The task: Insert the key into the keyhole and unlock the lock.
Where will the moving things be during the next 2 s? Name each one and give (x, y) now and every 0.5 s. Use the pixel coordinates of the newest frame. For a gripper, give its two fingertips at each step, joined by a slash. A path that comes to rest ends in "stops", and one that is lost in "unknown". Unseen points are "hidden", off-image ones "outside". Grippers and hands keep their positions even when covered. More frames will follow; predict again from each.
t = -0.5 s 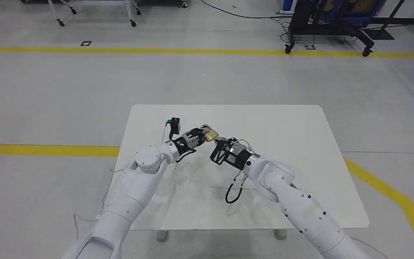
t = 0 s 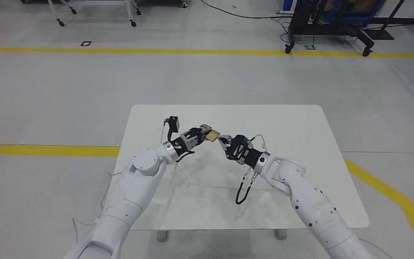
brass padlock: (212, 135) (216, 146) (222, 154) (227, 156) (230, 157)
small silver key: (219, 139) (219, 153) (222, 163) (229, 165) (232, 166)
robot's left gripper: (212, 126)/(212, 126) (212, 127)/(212, 127) (226, 152)/(226, 152) (222, 150)/(241, 142) (197, 126)/(222, 127)
robot's right gripper: (217, 139)/(217, 139) (222, 152)/(242, 125) (244, 158)/(269, 126) (244, 158)/(269, 126) (260, 148)/(286, 120)

